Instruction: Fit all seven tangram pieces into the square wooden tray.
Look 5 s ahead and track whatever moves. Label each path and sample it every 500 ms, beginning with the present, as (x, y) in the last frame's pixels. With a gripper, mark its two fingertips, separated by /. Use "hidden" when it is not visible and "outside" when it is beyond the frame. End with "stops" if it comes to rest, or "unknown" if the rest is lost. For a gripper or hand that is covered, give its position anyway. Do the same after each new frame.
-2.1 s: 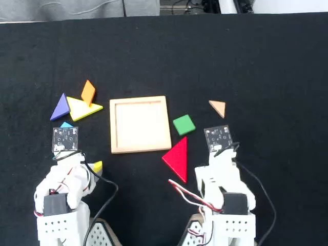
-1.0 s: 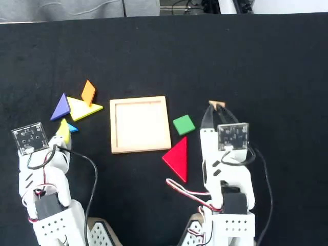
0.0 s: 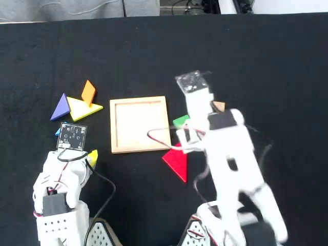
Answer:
red large triangle: (177, 159) (177, 159) (177, 159) (177, 159) (177, 159) (180, 158) (184, 151) (186, 141) (152, 129) (144, 127) (144, 128)
right gripper: (192, 133)/(199, 130) (176, 153)/(191, 148) (168, 157)/(187, 150) (168, 155)/(188, 150) (169, 154)/(187, 150) (172, 152)/(188, 150) (176, 146)/(191, 143) (177, 136)/(193, 133) (145, 123)/(160, 125) (137, 121)/(153, 124) (136, 121)/(152, 126)

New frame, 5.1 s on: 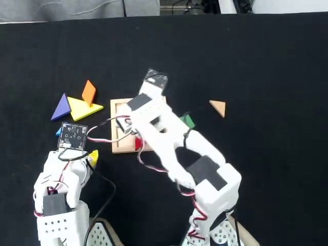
red large triangle: (143, 128) (143, 128) (143, 128) (143, 126) (142, 125) (142, 127) (142, 132) (142, 132) (144, 143) (144, 146) (144, 146)
square wooden tray: (140, 125) (140, 125) (140, 125) (140, 125) (140, 125) (140, 125) (140, 125) (140, 125) (142, 130) (142, 133) (142, 133)
left gripper: (97, 150)/(91, 153) (97, 150)/(91, 153) (94, 149)/(89, 152) (87, 147)/(81, 150) (87, 147)/(81, 150) (87, 147)/(81, 150) (87, 147)/(81, 150) (87, 147)/(81, 150) (87, 147)/(81, 150) (87, 148)/(82, 151) (89, 139)/(82, 143)
right gripper: (135, 121)/(152, 126) (139, 118)/(155, 118) (152, 135)/(160, 124) (141, 142)/(151, 130) (139, 128)/(151, 118) (151, 117)/(160, 110) (153, 128)/(160, 120) (145, 116)/(152, 111) (141, 119)/(148, 113) (159, 107)/(168, 103) (181, 119)/(190, 116)

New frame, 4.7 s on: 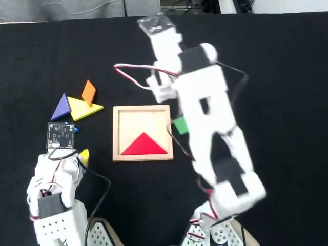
orange parallelogram: (88, 93) (88, 93) hidden (88, 93) (88, 93) (87, 92) (92, 90) (119, 105) (145, 120) (159, 130) (156, 132)
left gripper: (88, 149)/(82, 152) (89, 132)/(82, 136) (106, 107)/(90, 101) (96, 97)/(78, 89) (102, 103)/(82, 91) (94, 95)/(81, 89) (100, 91)/(87, 88) (128, 102)/(115, 103) (153, 118)/(140, 120) (168, 129)/(154, 132) (164, 129)/(148, 131)
right gripper: (171, 100)/(181, 97) (188, 131)/(196, 128) (189, 135)/(197, 132) (189, 135)/(197, 133) (189, 135)/(197, 133) (189, 135)/(197, 133) (192, 135)/(200, 133) (209, 132)/(217, 132) (220, 130)/(228, 131) (227, 129)/(235, 131) (227, 129)/(235, 131)

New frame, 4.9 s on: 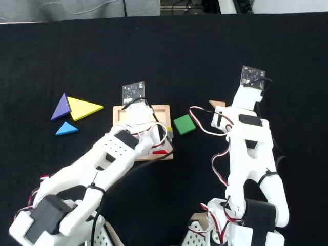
red large triangle: (144, 146) (144, 146) (144, 146) (143, 146) (142, 146) (141, 146) (141, 146) (141, 146) (142, 150) (142, 152) (141, 153)
orange parallelogram: (156, 132) (156, 132) (158, 133) (159, 134) (159, 134) (159, 135) (159, 135) (159, 135) (161, 141) (162, 145) (162, 146)
left gripper: (168, 132)/(151, 134) (149, 116)/(136, 120) (160, 125)/(148, 128) (165, 119)/(154, 123) (156, 116)/(147, 119) (155, 121)/(148, 124) (161, 126)/(155, 127) (156, 122)/(150, 124) (161, 126)/(155, 128) (161, 118)/(155, 120) (140, 120)/(134, 121)

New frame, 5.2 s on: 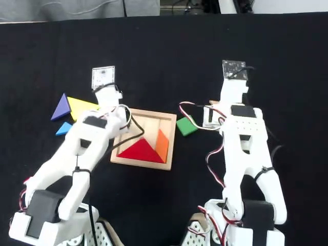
red large triangle: (141, 153) (141, 153) (141, 153) (141, 153) (140, 148) (138, 146) stops
orange parallelogram: (162, 146) (162, 146) (162, 146) (162, 146) (159, 139) (156, 134) stops
tan small triangle: (219, 107) (219, 107) (219, 107) (219, 107) (219, 107) (219, 107) (219, 107) (219, 107) (218, 107) (216, 107) (211, 106)
square wooden tray: (143, 138) (143, 138) (143, 138) (143, 138) (140, 135) (138, 132) stops
left gripper: (128, 125)/(122, 127) (131, 125)/(125, 127) (133, 126)/(127, 127) (136, 125)/(130, 125) (130, 122)/(124, 122) (110, 127)/(104, 129) (85, 133)/(79, 137) (65, 135)/(60, 139) (65, 134)/(60, 138) (65, 134)/(60, 138) (62, 136)/(58, 140)
right gripper: (218, 127)/(227, 127) (218, 127)/(226, 127) (218, 127)/(226, 127) (218, 127)/(226, 127) (218, 127)/(226, 127) (222, 128)/(231, 128) (221, 120)/(234, 119) (217, 107)/(233, 105) (215, 106)/(231, 104) (209, 107)/(224, 104) (205, 107)/(217, 101)

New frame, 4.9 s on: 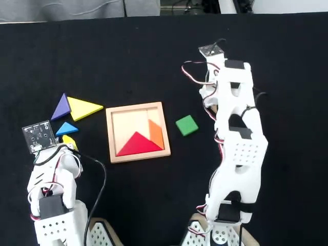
tan small triangle: (215, 106) (193, 107) (170, 108) (172, 106) (172, 106) (171, 105) (171, 105) (170, 105) (162, 103) (150, 110) (145, 122)
left gripper: (65, 135)/(60, 139) (53, 139)/(49, 144) (41, 144)/(38, 149) (45, 144)/(42, 149) stops
right gripper: (209, 107)/(221, 101) (188, 108)/(198, 101) (167, 110)/(174, 100) (169, 100)/(182, 95) (163, 100)/(178, 103) (162, 99)/(177, 105) (162, 98)/(176, 105) (163, 98)/(176, 105) (156, 98)/(168, 101) (143, 109)/(155, 106) (137, 123)/(150, 119)

